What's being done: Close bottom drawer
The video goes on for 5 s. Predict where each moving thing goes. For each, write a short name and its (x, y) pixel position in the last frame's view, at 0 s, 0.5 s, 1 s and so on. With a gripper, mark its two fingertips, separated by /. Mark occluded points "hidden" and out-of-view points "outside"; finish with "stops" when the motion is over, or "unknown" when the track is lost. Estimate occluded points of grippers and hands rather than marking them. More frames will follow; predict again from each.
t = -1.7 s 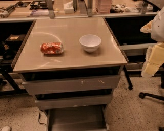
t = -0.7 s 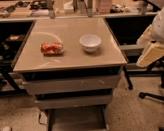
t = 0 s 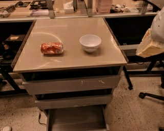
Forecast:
robot gripper with yellow fingers: (137, 51)/(138, 54) (137, 55)/(137, 58) (133, 70)/(133, 74) (128, 89)/(128, 92) (125, 103)/(125, 106) (123, 107)/(123, 110) (115, 119)/(116, 121) (110, 127)/(110, 129) (109, 127)/(110, 129) outside outside

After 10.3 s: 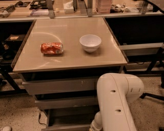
gray drawer: (77, 117) (77, 116) (76, 113) (76, 113) (76, 113) (76, 113) (76, 113) (76, 112) (76, 112) (76, 111) (76, 110)
robot gripper with yellow fingers: (90, 129)/(90, 130) (89, 129)/(89, 130) (89, 129)/(88, 130) (89, 129)/(89, 130) (89, 129)/(89, 130) (89, 126)/(89, 128) (89, 124)/(89, 126) (87, 121)/(87, 123) (86, 119)/(86, 121) (84, 117)/(85, 119) (84, 117)/(84, 118)

